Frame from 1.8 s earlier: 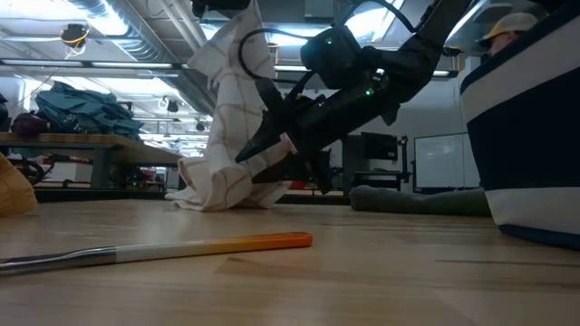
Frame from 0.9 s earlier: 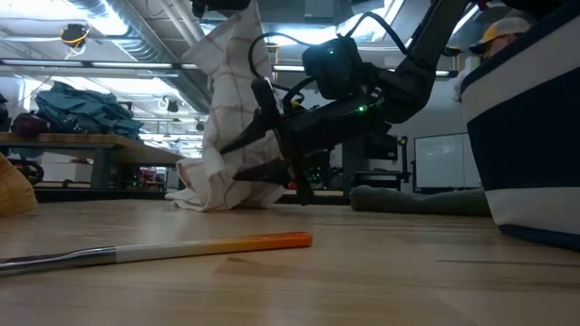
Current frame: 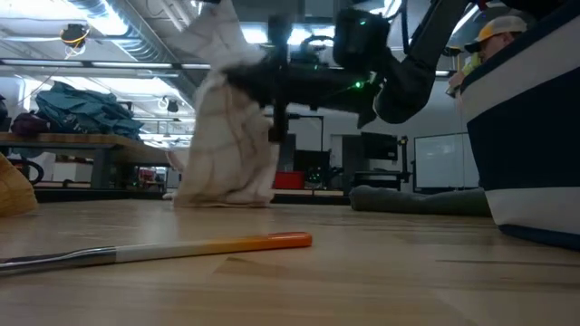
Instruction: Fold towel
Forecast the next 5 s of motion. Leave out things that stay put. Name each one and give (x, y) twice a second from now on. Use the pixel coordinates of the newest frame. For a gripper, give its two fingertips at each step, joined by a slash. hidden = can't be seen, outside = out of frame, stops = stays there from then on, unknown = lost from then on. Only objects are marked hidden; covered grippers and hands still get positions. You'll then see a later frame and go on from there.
white checked towel: (225, 116) (216, 107) (238, 109) (246, 105) (244, 97) (243, 88) (243, 91) (242, 92) (240, 78) (237, 63) (245, 90)
robot's left gripper: (225, 2)/(225, 2) outside outside outside outside outside outside outside outside outside outside
robot's right gripper: (222, 78)/(223, 80) (265, 4)/(265, 5) outside outside outside outside outside outside outside outside outside

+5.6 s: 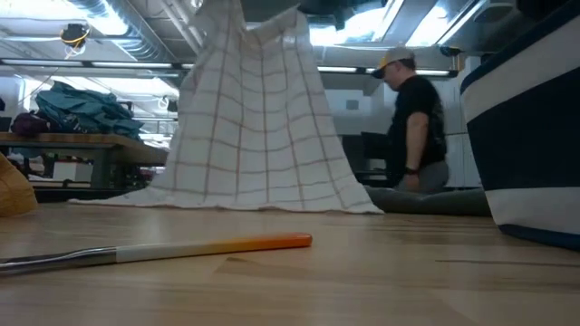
white checked towel: (254, 122) (249, 127) (243, 125) (235, 114) (227, 109) (221, 109) (224, 107) (212, 105) (209, 106) (211, 108) (214, 111)
robot's left gripper: outside (209, 15)/(209, 16) (181, 8)/(181, 8) (148, 6)/(148, 5) outside outside outside outside (79, 20)/(78, 20) outside outside
robot's right gripper: (299, 6)/(299, 6) (305, 43)/(305, 43) (311, 47)/(311, 48) (338, 30)/(338, 30) outside (310, 4)/(310, 4) outside outside (350, 17)/(350, 17) (355, 19)/(355, 19) (355, 18)/(355, 18)

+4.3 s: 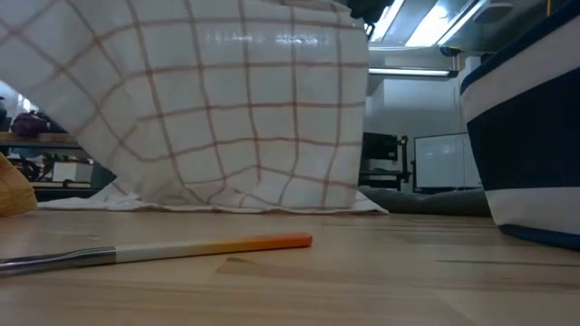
white checked towel: (210, 107) (213, 110) (216, 113) (267, 152) (272, 156) (273, 156) (273, 157) (275, 159) (278, 162) (262, 162) (240, 145)
robot's left gripper: outside outside (99, 8)/(98, 7) (119, 78)/(117, 74) (129, 127)/(128, 111) (110, 165)/(114, 148) (103, 197)/(107, 184) (117, 214)/(119, 201) (110, 207)/(110, 207) (126, 148)/(126, 148) (146, 51)/(146, 51)
robot's right gripper: (355, 19)/(355, 19) (354, 18)/(354, 18) (356, 19)/(356, 19) (357, 20)/(357, 20) (357, 20)/(356, 20) (356, 20)/(356, 20) (356, 20)/(356, 20) (356, 20)/(356, 21) (356, 31)/(355, 32) (354, 36)/(354, 37) (332, 29)/(331, 29)

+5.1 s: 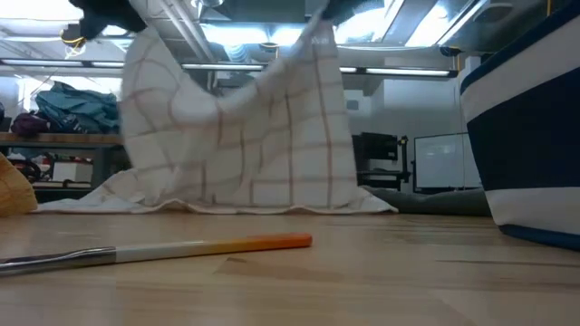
white checked towel: (236, 140) (238, 132) (242, 120) (239, 125) (234, 121) (228, 118) (221, 114) (214, 111) (216, 131) (219, 156) (222, 174)
robot's left gripper: (151, 37)/(151, 37) (150, 6)/(150, 6) (131, 6)/(131, 6) (125, 24)/(125, 24) (120, 48)/(120, 48) (81, 16)/(81, 16) outside outside (44, 49)/(44, 49) (66, 101)/(66, 101) (79, 131)/(79, 131)
robot's right gripper: (325, 20)/(325, 20) (320, 11)/(320, 11) (329, 27)/(330, 27) (342, 58)/(342, 58) (370, 57)/(370, 57) (363, 31)/(363, 32) (367, 1)/(366, 2) (408, 32)/(408, 33) (400, 92)/(399, 92) (359, 123)/(359, 123) (360, 153)/(360, 153)

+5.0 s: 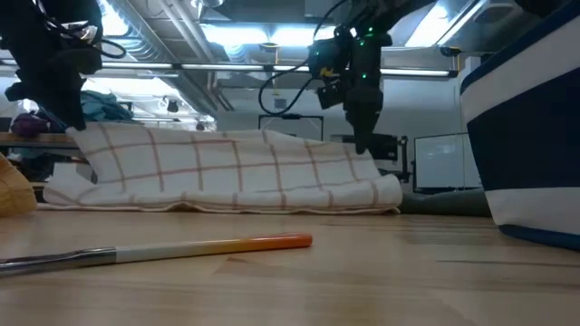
white checked towel: (222, 174) (223, 186) (225, 197) (225, 197) (225, 197) (225, 197) (213, 199) (194, 200) (183, 201) (187, 202) (188, 202)
robot's left gripper: (79, 131)/(79, 131) (109, 120)/(110, 120) (105, 135)/(113, 134) (121, 128)/(125, 121) (141, 129)/(146, 126) (136, 175)/(142, 175) (110, 214)/(115, 214) (91, 211)/(92, 204) (143, 189)/(142, 179) (167, 188)/(166, 181) (157, 196)/(156, 191)
robot's right gripper: (360, 153)/(360, 153) (360, 158)/(360, 157) (361, 159)/(360, 156) (351, 155)/(350, 157) (328, 150)/(327, 153) (330, 204)/(333, 203) (312, 209)/(319, 206) (303, 204)/(313, 202) (297, 203)/(305, 204) (345, 205)/(352, 208) (336, 172)/(343, 189)

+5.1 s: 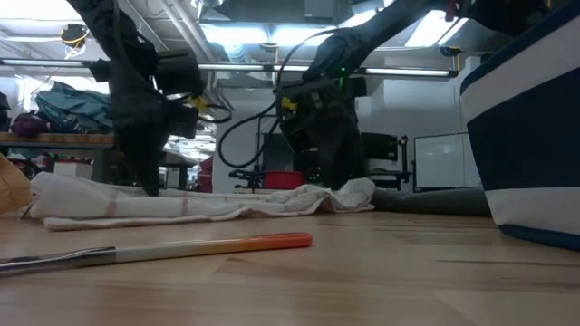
white checked towel: (188, 202) (174, 203) (172, 203) (172, 203) (172, 203) (192, 201) (220, 201) (237, 205) stops
robot's left gripper: (153, 199)/(152, 195) (126, 206)/(123, 204) (147, 197)/(140, 192) (174, 181)/(170, 178) (134, 198)/(135, 197) (112, 209)/(110, 206) (172, 181)/(166, 174) (179, 170)/(170, 164) (173, 170)/(159, 166) (208, 168)/(196, 168) (205, 159)/(176, 160)
robot's right gripper: (326, 172)/(335, 189) (326, 208)/(335, 205) (291, 198)/(301, 196) (287, 164)/(296, 166) (241, 160)/(251, 164) (263, 213)/(272, 211) (320, 211)/(321, 203) (318, 164)/(319, 163) (358, 160)/(353, 164) (353, 159)/(348, 163) (366, 156)/(351, 161)

